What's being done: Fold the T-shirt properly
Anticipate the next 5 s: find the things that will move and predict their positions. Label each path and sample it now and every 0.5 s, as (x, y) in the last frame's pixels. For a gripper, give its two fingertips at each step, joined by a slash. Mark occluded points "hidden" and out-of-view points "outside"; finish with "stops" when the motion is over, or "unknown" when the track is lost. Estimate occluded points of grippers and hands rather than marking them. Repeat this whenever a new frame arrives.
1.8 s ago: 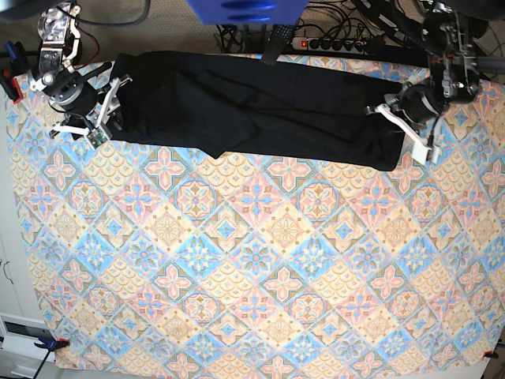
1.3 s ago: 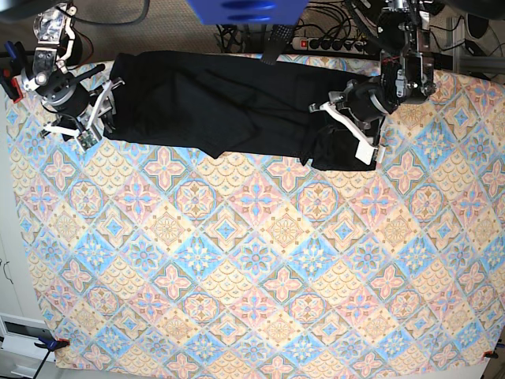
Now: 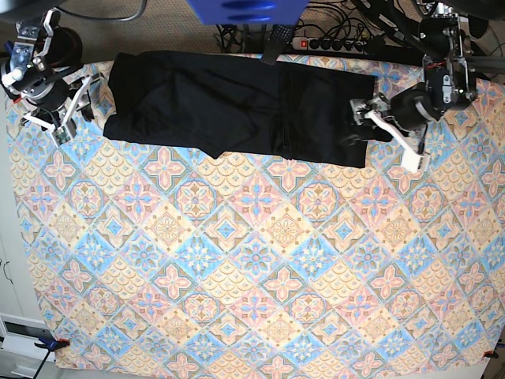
black T-shirt: (239, 107) (239, 107) (239, 107) (239, 107) (239, 107) (239, 107) (244, 107) (234, 116) (214, 125) (234, 123) (262, 118)
robot's left gripper: (368, 132)/(334, 131) (375, 129)/(342, 131) (371, 127)/(338, 128) (367, 127)/(334, 126) (368, 127)/(334, 127) (368, 127)/(334, 127) (368, 127)/(335, 127) (369, 134)/(336, 134) (377, 131)/(345, 132) (365, 119)/(358, 119) (366, 105)/(359, 106)
robot's right gripper: (88, 110)/(73, 117) (99, 101)/(74, 110) (118, 92)/(95, 100) (136, 98)/(115, 103) (145, 94)/(125, 97) (148, 92)/(129, 95) (164, 86)/(155, 88) (141, 116)/(138, 116) (115, 137)/(112, 137) (168, 130)/(165, 133) (237, 106)/(235, 109)

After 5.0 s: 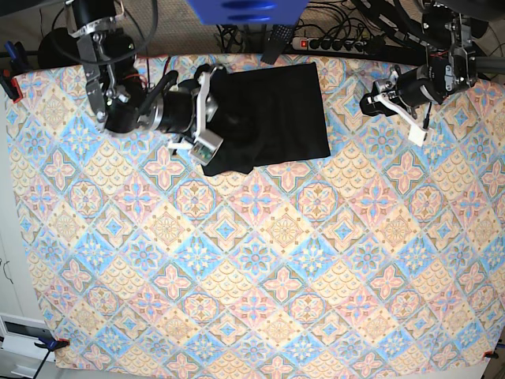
robot's left gripper: (366, 105)/(359, 106) (347, 100)/(339, 100) (337, 97)/(329, 97) (337, 96)/(329, 97) (303, 97)/(290, 95) (305, 113)/(274, 107) (262, 111)/(260, 111) (303, 106)/(302, 106) (306, 96)/(280, 90) (351, 113)/(327, 116) (338, 126)/(319, 134)
robot's right gripper: (237, 106)/(235, 109) (259, 119)/(258, 124) (267, 119)/(263, 138) (211, 152)/(202, 169) (209, 150)/(201, 167) (209, 148)/(201, 166) (204, 152)/(195, 170) stops

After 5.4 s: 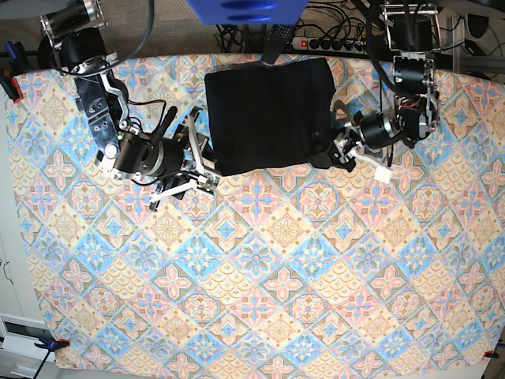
black T-shirt: (270, 115) (275, 126) (272, 124) (273, 126) (273, 126) (273, 126) (273, 126) (274, 126) (265, 138) (248, 158) (246, 160)
robot's left gripper: (327, 143)/(313, 157) (311, 170)/(310, 171) (301, 159)/(291, 160) (359, 172)/(335, 175) (318, 137)/(301, 139) (309, 127)/(303, 129) (284, 99)/(277, 98) (277, 72)/(269, 69) (282, 116)/(275, 113) (268, 155)/(261, 152) (338, 169)/(331, 170)
robot's right gripper: (203, 153)/(195, 170) (204, 152)/(195, 170) (204, 152)/(195, 170) (204, 153)/(196, 170) (204, 153)/(195, 170) (201, 158)/(195, 171) (206, 178)/(202, 184) (219, 168)/(217, 171) (197, 143)/(195, 146) (169, 122)/(166, 126) (178, 118)/(175, 121)

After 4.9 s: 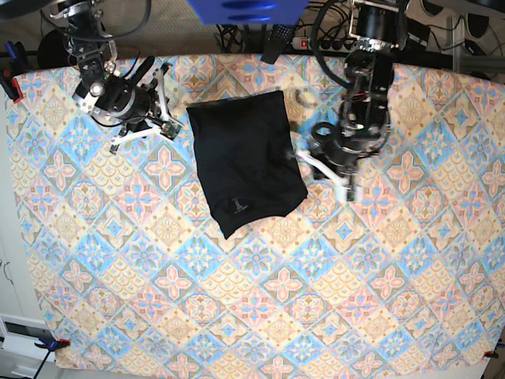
black T-shirt: (246, 160) (246, 160) (247, 160) (248, 160) (237, 161) (194, 174) (145, 194) (139, 196) stops
robot's left gripper: (314, 170)/(306, 170) (387, 141)/(381, 145) (382, 133)/(376, 137) (380, 134)/(375, 139) (380, 134)/(374, 139) (379, 134)/(373, 138) (374, 134)/(368, 138) (371, 136)/(365, 140) (370, 135)/(364, 139) (369, 132)/(363, 136) (365, 122)/(360, 126)
robot's right gripper: (160, 116)/(158, 119) (258, 126)/(256, 130) (280, 152)/(279, 155) (283, 128)/(282, 131) (291, 116)/(289, 119) (233, 148)/(231, 150) (177, 175)/(175, 177) (172, 197)/(170, 200) (142, 215)/(140, 217) (172, 197)/(170, 198) (150, 228)/(147, 230)

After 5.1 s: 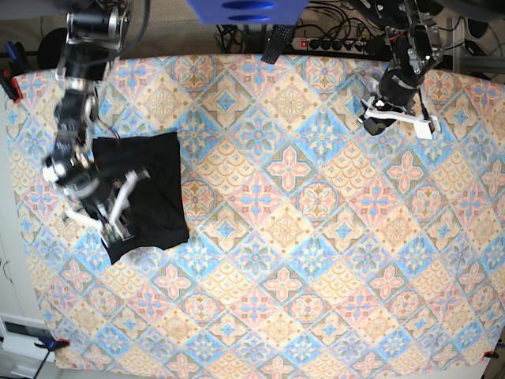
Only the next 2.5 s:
robot's left gripper: (369, 125)/(363, 129) (383, 77)/(377, 80) (387, 19)/(385, 20) outside outside (338, 12)/(335, 11)
robot's right gripper: (127, 209)/(124, 210) (76, 117)/(73, 118) (61, 16)/(58, 17) outside outside outside

